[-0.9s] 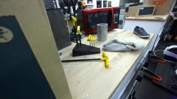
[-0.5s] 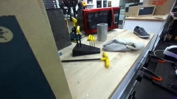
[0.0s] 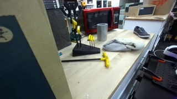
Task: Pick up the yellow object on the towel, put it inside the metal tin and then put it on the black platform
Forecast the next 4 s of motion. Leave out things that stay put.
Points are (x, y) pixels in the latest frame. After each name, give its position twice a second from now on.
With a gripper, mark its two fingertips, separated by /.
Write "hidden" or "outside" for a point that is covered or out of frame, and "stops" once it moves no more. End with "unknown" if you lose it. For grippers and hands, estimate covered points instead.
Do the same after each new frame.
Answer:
gripper: (75, 23)/(72, 24) (76, 24)/(73, 24) (82, 18)/(71, 19) (85, 12)/(71, 13) (88, 5)/(75, 6) outside outside outside (129, 1)/outside

